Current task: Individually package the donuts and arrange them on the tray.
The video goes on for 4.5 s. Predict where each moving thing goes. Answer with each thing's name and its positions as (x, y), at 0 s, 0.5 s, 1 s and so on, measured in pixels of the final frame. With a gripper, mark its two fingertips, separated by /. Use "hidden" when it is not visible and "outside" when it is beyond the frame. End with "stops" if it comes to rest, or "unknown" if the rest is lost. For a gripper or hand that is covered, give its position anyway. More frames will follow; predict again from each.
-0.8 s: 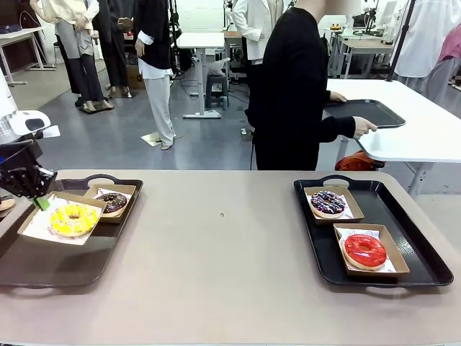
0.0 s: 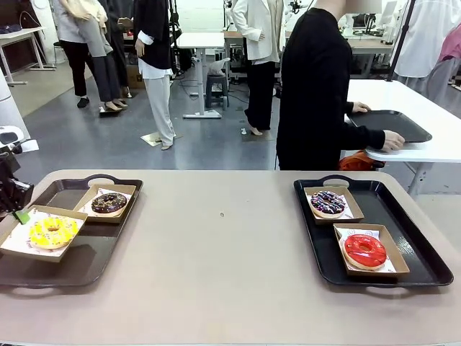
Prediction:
yellow donut in paper box: (43, 233) (46, 240) (49, 245) stops
robot's left gripper: (24, 221)/(24, 221) (36, 229)/(28, 229) (43, 226)/(19, 227) (41, 216)/(15, 217) (43, 171)/(24, 181) (15, 141)/(11, 164) outside outside stops

